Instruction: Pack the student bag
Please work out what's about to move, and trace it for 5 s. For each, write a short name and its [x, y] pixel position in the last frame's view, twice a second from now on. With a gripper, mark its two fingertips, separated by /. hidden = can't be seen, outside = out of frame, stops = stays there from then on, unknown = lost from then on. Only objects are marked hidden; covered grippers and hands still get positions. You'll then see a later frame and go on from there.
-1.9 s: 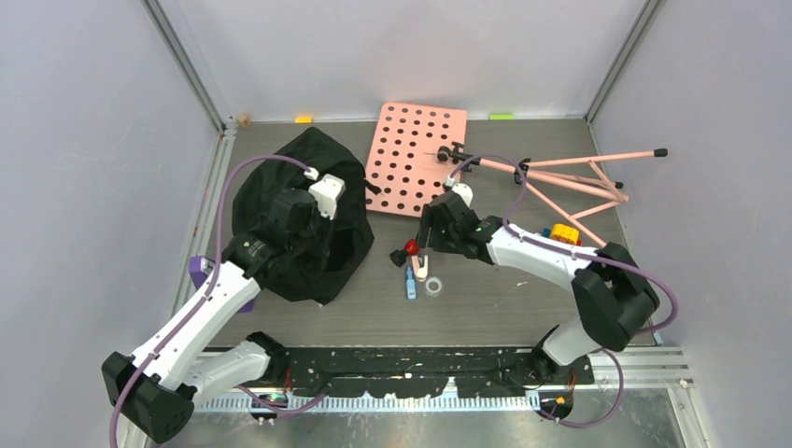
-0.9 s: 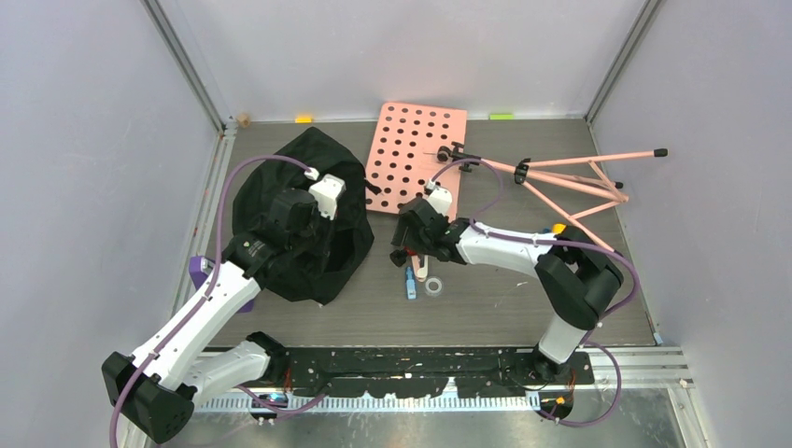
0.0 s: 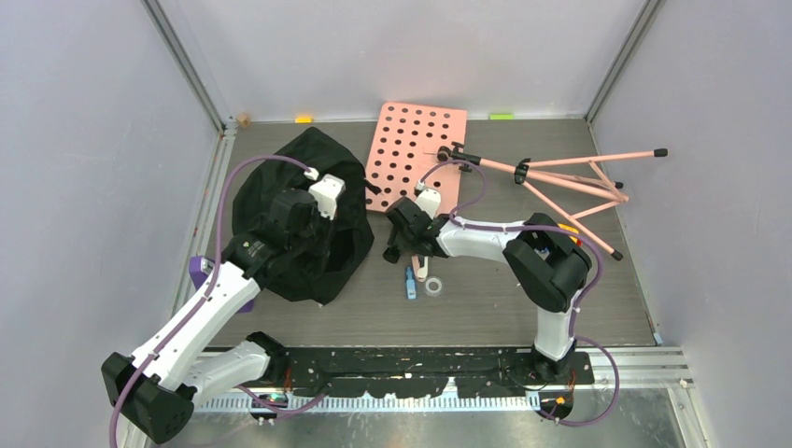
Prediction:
red and black stamp: [397, 249] [396, 246] [389, 233] [356, 234] [342, 241] hidden [346, 259] stops
robot's right gripper: [393, 239]/[408, 244] [391, 237]/[403, 240] [384, 220]/[397, 223] [348, 229]/[361, 230] [335, 239]/[349, 238] [334, 240]/[354, 238] [371, 218]/[395, 216] [415, 254]/[442, 252] [411, 266]/[434, 264] [414, 267]/[429, 266] [411, 257]/[425, 256]

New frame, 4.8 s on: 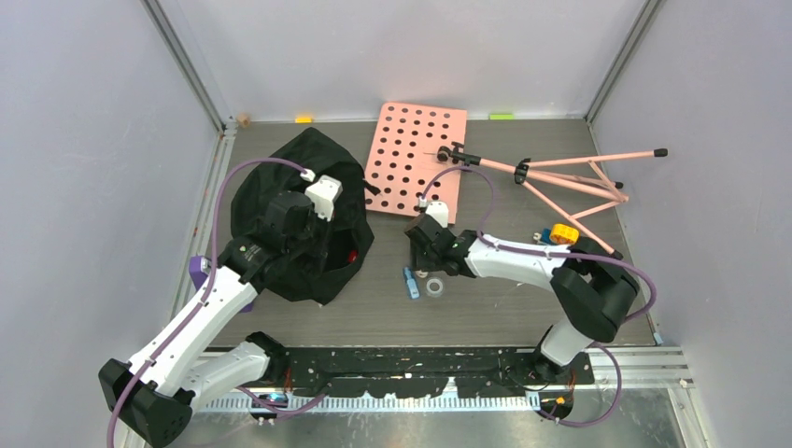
small pink and white stapler: [421, 265] [373, 257] [337, 252] hidden hidden [349, 257] stops
robot's right gripper: [414, 262]/[428, 261] [379, 253]/[393, 250] [332, 251]/[346, 247] [328, 247]/[348, 239] [332, 249]/[353, 240] [376, 238]/[400, 232] [403, 274]/[424, 269] [399, 285]/[418, 279] stops

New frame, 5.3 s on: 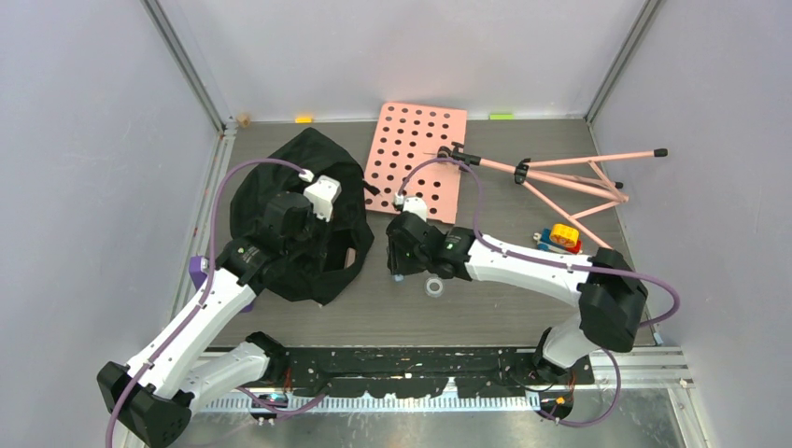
blue correction pen: [396, 264] [362, 249] [343, 250] [343, 254] [341, 246] [340, 247] [343, 253] stops
robot's right gripper: [391, 265]/[400, 264] [349, 246]/[358, 244] [337, 251]/[346, 249] [339, 258]/[347, 256] [337, 243]/[346, 241] [335, 236]/[344, 234] [332, 237]/[348, 234] [368, 240]/[389, 234] [437, 268]/[458, 266] [434, 285]/[449, 283] [436, 286]/[445, 285]

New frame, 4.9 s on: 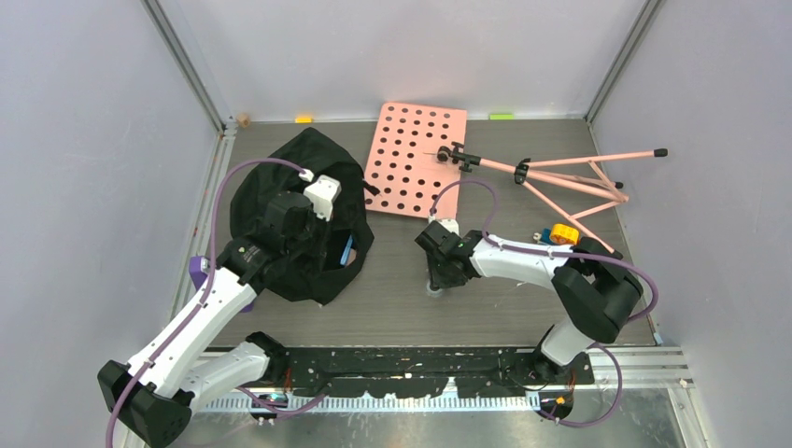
blue correction pen: [346, 250] [346, 250] [346, 250] [346, 250] [346, 252] [346, 253] [346, 253] [345, 255] hidden [343, 262] [341, 267]
clear tape roll: [434, 287] [432, 287] [403, 256] [363, 251] [341, 248] hidden hidden hidden hidden hidden hidden
robot's left gripper: [327, 232]/[328, 233] [327, 232]/[328, 233] [327, 232]/[328, 233] [327, 232]/[328, 233] [327, 232]/[328, 233] [327, 232]/[328, 233] [335, 237]/[336, 238] [336, 232]/[353, 245] stops
robot's right gripper: [435, 286]/[446, 285] [439, 285]/[442, 285] [423, 259]/[426, 258] [366, 245]/[370, 244] [345, 244]/[348, 243] [336, 246]/[354, 241] [378, 231]/[398, 224] [364, 236]/[375, 228] [357, 240]/[361, 237] [352, 248]/[352, 248] [349, 260]/[351, 259]

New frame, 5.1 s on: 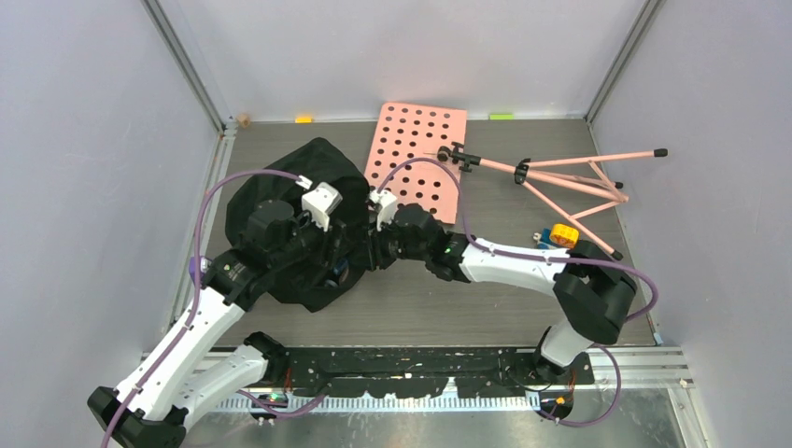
robot's left gripper: [336, 230]/[353, 243] [357, 247]/[373, 254] [378, 275]/[394, 277] [346, 270]/[364, 272] [344, 256]/[366, 256] [346, 253]/[359, 252] [354, 247]/[355, 247] [346, 254]/[346, 254] [340, 271]/[340, 271] [329, 280]/[329, 280] [317, 288]/[318, 288]
robot's right gripper: [351, 258]/[358, 254] [393, 215]/[408, 215] [399, 210]/[414, 214] [396, 208]/[409, 211] [373, 219]/[386, 221] [356, 227]/[369, 229] [359, 223]/[360, 223] [359, 223]/[359, 223] [364, 217]/[364, 217] [369, 210]/[369, 210] [369, 208]/[369, 208]

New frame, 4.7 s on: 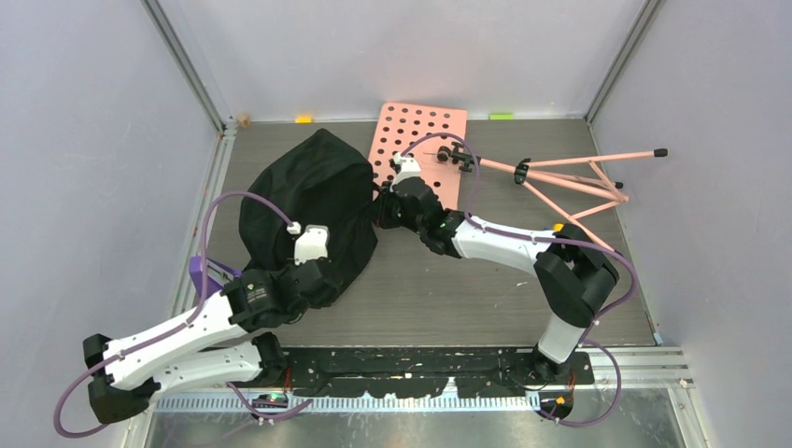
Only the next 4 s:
robot's left gripper: [323, 285]/[324, 285] [312, 288]/[313, 288] [306, 291]/[307, 291] [304, 296]/[306, 296] [313, 282]/[350, 299] [382, 231]/[413, 260] [351, 134]/[390, 149] [252, 153]/[295, 150] [214, 185]/[260, 174]
robot's right gripper: [369, 209]/[369, 209] [369, 207]/[369, 207] [368, 208]/[368, 208] [367, 209]/[367, 209] [373, 206]/[397, 198] [438, 192]/[470, 189] [499, 180]/[535, 190] [532, 179]/[570, 193] [538, 183]/[577, 196]

